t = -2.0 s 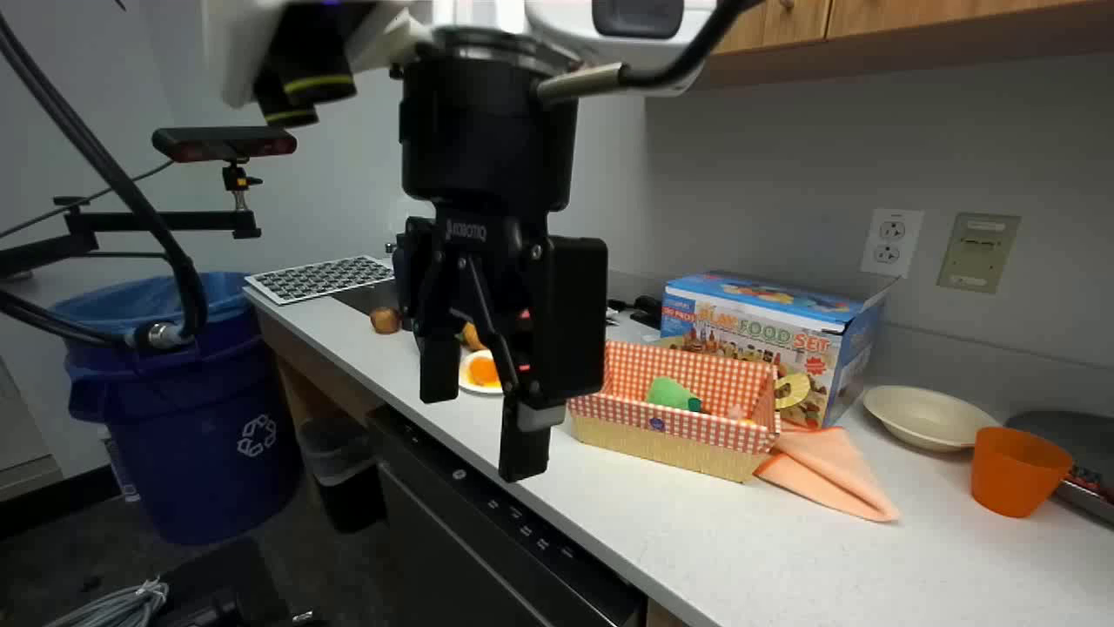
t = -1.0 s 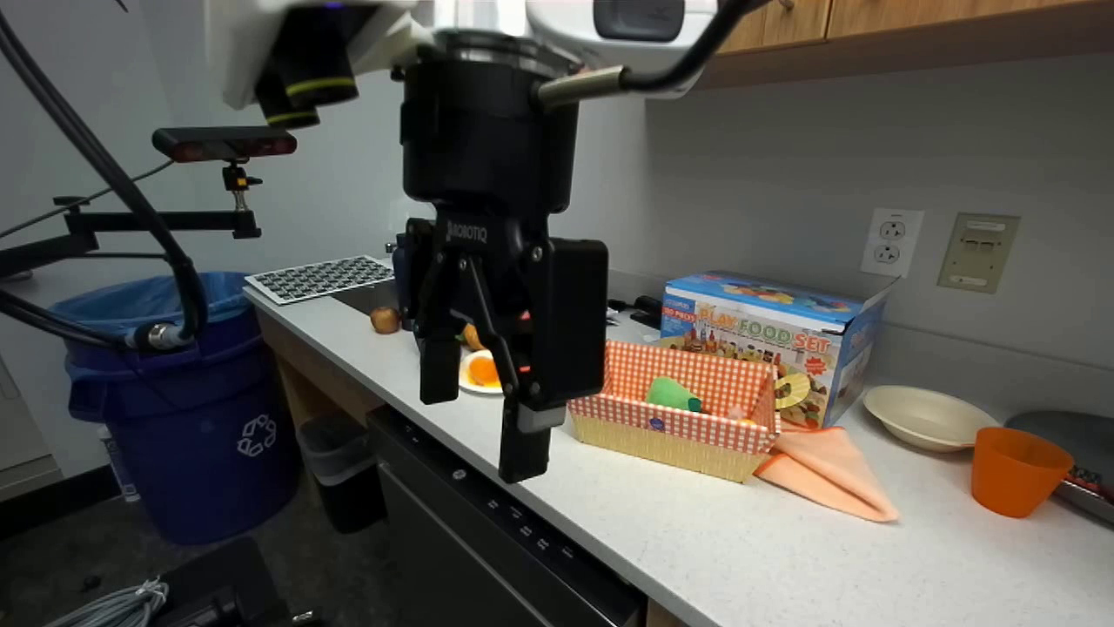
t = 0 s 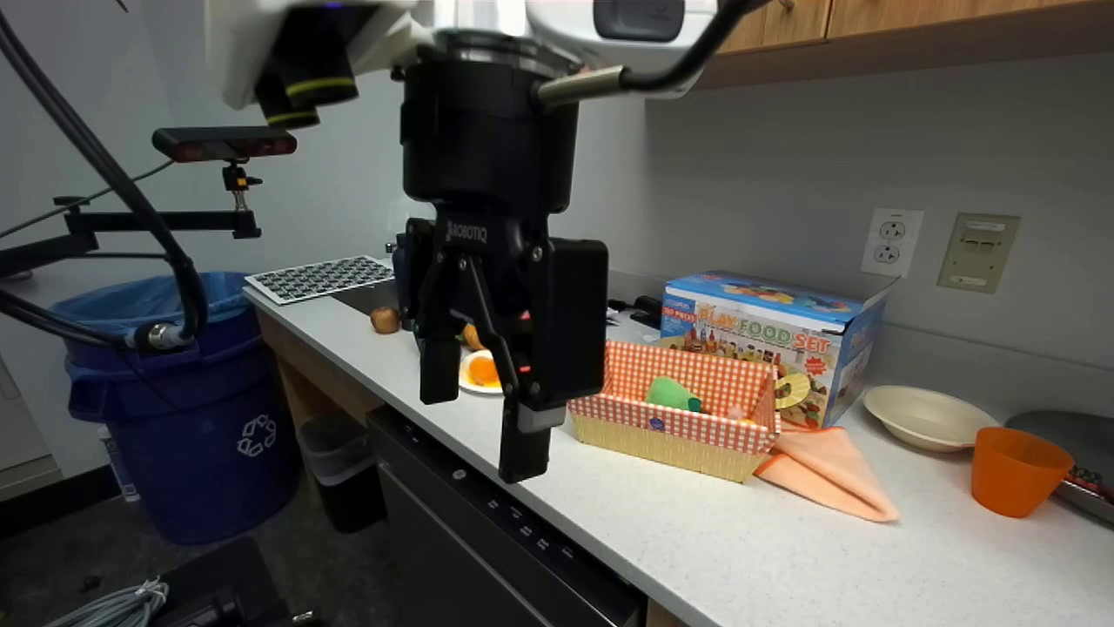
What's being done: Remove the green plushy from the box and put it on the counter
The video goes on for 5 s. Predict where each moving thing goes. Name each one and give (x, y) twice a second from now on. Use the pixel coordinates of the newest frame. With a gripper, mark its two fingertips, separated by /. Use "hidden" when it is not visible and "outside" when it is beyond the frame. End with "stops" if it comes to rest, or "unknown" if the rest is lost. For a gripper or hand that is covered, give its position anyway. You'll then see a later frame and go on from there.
gripper: (518, 475)/(441, 406) (518, 475)/(441, 406) (518, 475)/(441, 406) (518, 475)/(441, 406) (518, 476)/(441, 406) (544, 469)/(461, 424) (541, 475)/(463, 449) (520, 417)/(449, 395) (486, 298)/(421, 286) (487, 296)/(422, 284) (561, 290)/(492, 285)

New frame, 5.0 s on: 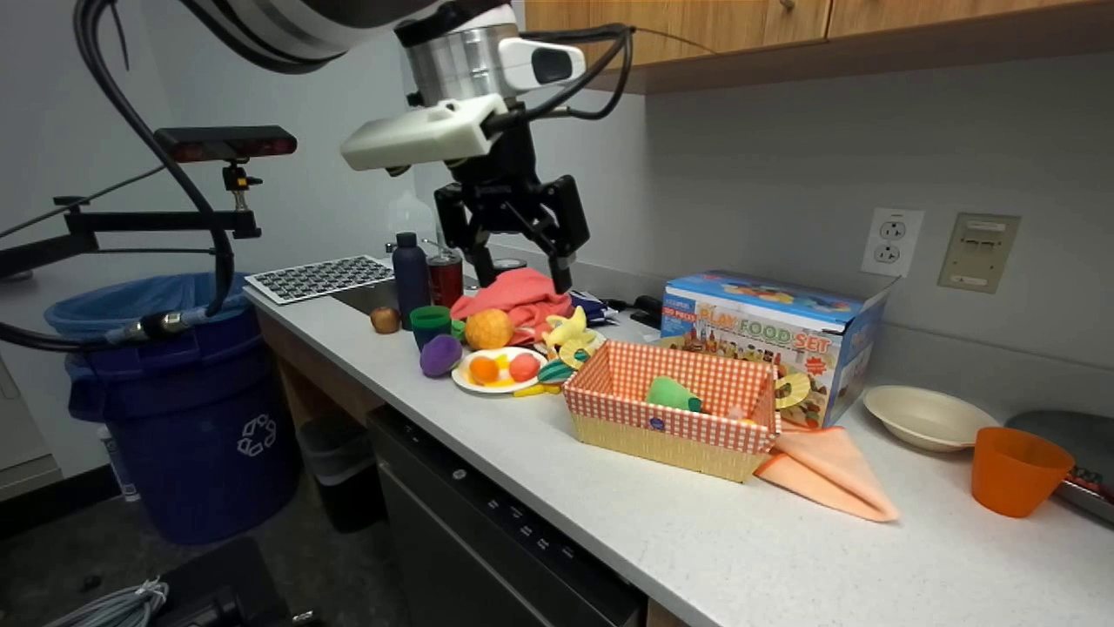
gripper: (561, 290)/(492, 285) (641, 303)/(573, 299) (670, 318)/(606, 313) (669, 320)/(605, 315) (678, 352)/(616, 344) (696, 369)/(634, 362) (708, 367)/(645, 362) (712, 364)/(648, 359) (714, 366)/(651, 361) (721, 382)/(661, 377) (716, 405)/(660, 398)

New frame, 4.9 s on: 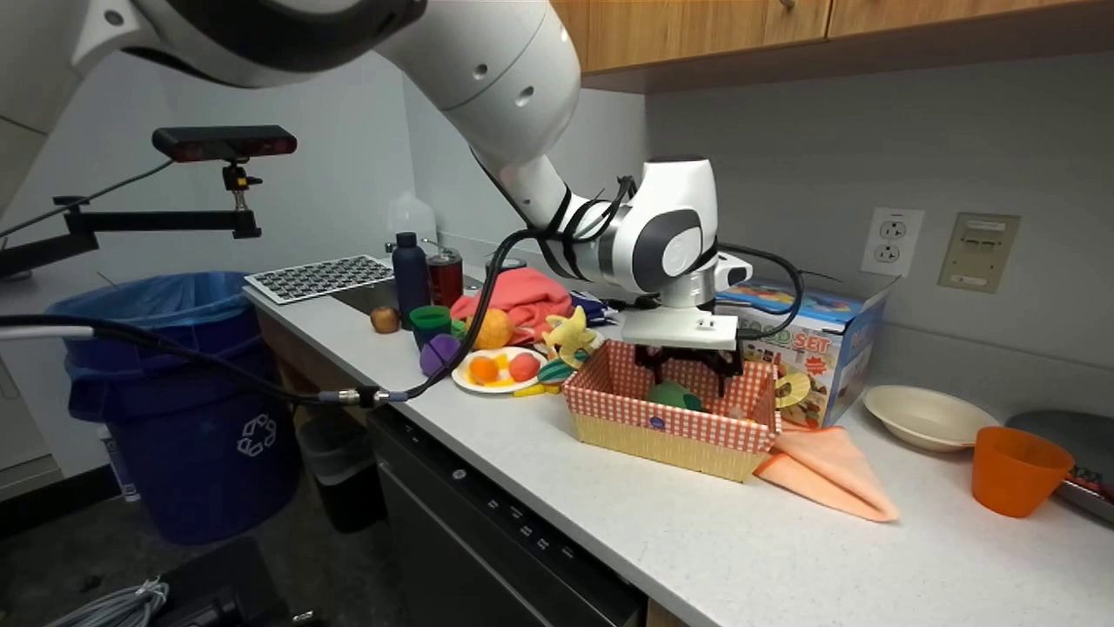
green plush toy: (674, 402) (684, 402) (681, 392) (639, 355) (613, 379) (632, 385) (628, 391) stops
gripper: (720, 394)/(662, 388) (708, 421)/(667, 414) (690, 409)/(680, 408) (651, 363)/(646, 363) (611, 340)/(606, 341) (577, 323)/(573, 324) (588, 315)/(576, 317) (643, 321)/(599, 325) (651, 341)/(599, 340) (656, 356)/(605, 353) (655, 364)/(604, 360)

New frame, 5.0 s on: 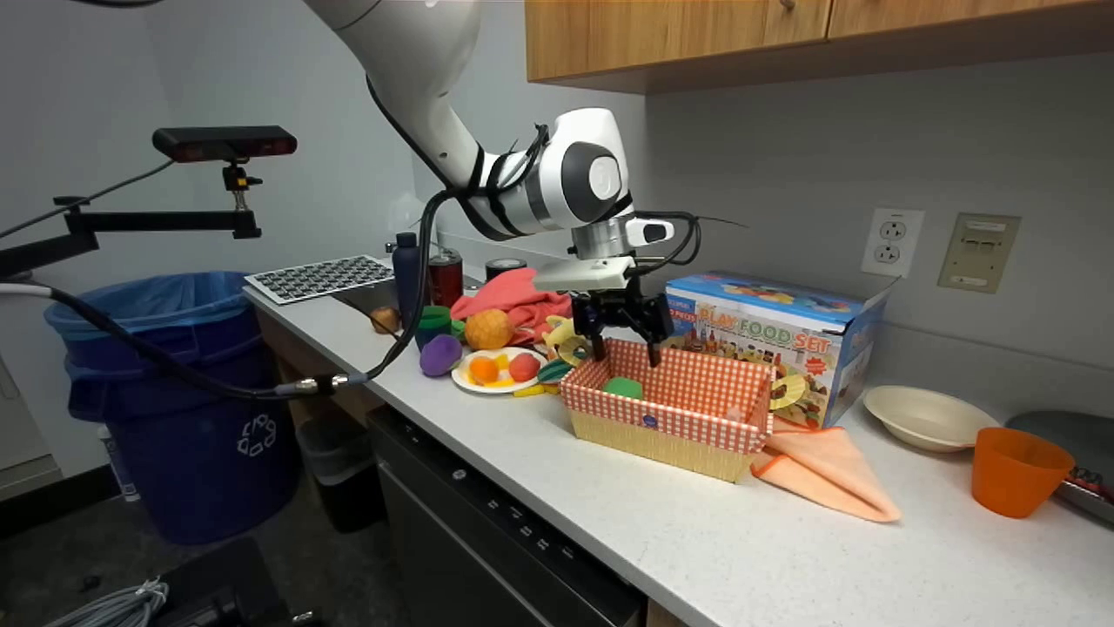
gripper: (655, 364)/(604, 360) (651, 368)/(601, 363) (651, 369)/(601, 363) (636, 375)/(587, 366) (616, 386)/(579, 377) (598, 388)/(581, 384) (610, 389)/(574, 380) (612, 389)/(574, 380) (628, 384)/(579, 377) stops

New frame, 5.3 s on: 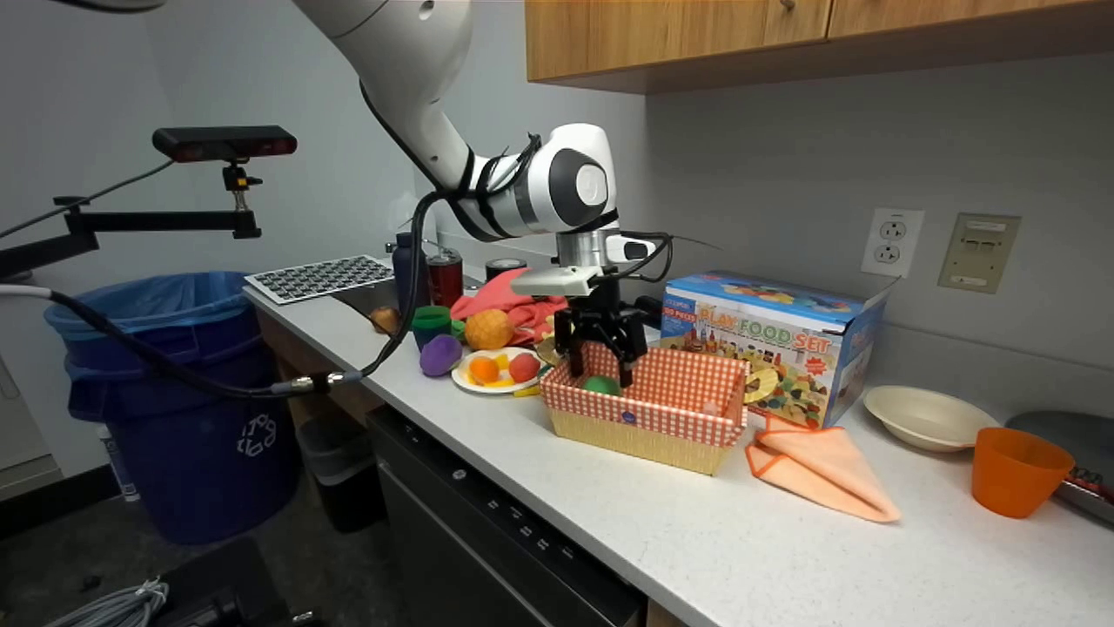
basket with checkered lining: (644, 406) (633, 404) (627, 404) (630, 393) (633, 383) (636, 373) (649, 371) (659, 368) (656, 374) (650, 379) (648, 397)
gripper: (626, 385)/(581, 376) (613, 387)/(568, 374) (606, 394)/(560, 381) (601, 415)/(557, 401) (616, 410)/(571, 398) (608, 395)/(587, 389) (603, 389)/(603, 389) (616, 399)/(605, 397) (632, 401)/(597, 393) (634, 400)/(590, 389) (635, 397)/(591, 386)

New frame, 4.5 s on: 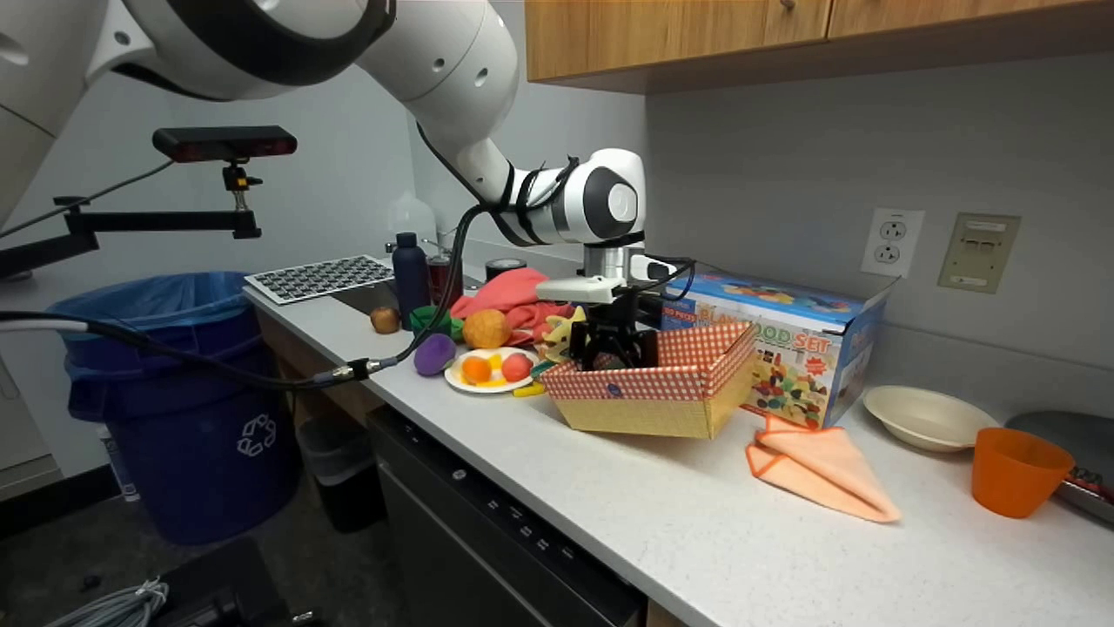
green plush toy: (609, 376) (612, 379) (616, 380) (615, 381) (619, 382) (626, 383) (632, 382) (632, 376) (607, 353) (581, 323) (556, 294)
basket with checkered lining: (649, 380) (648, 399) stops
red plastic toy container: hidden (658, 402) (658, 402) (658, 402) (660, 403) (662, 404) (664, 404) (660, 400) (633, 376) (609, 342) (584, 307)
gripper: (634, 400)/(590, 389) (635, 396)/(591, 385) (634, 356)/(588, 349) (649, 367)/(604, 359) (645, 359)/(601, 352) (659, 392)/(615, 382) (664, 395)/(634, 388) (658, 387)/(642, 384) (636, 363)/(625, 362) (610, 327)/(600, 329) (588, 290)/(578, 292)

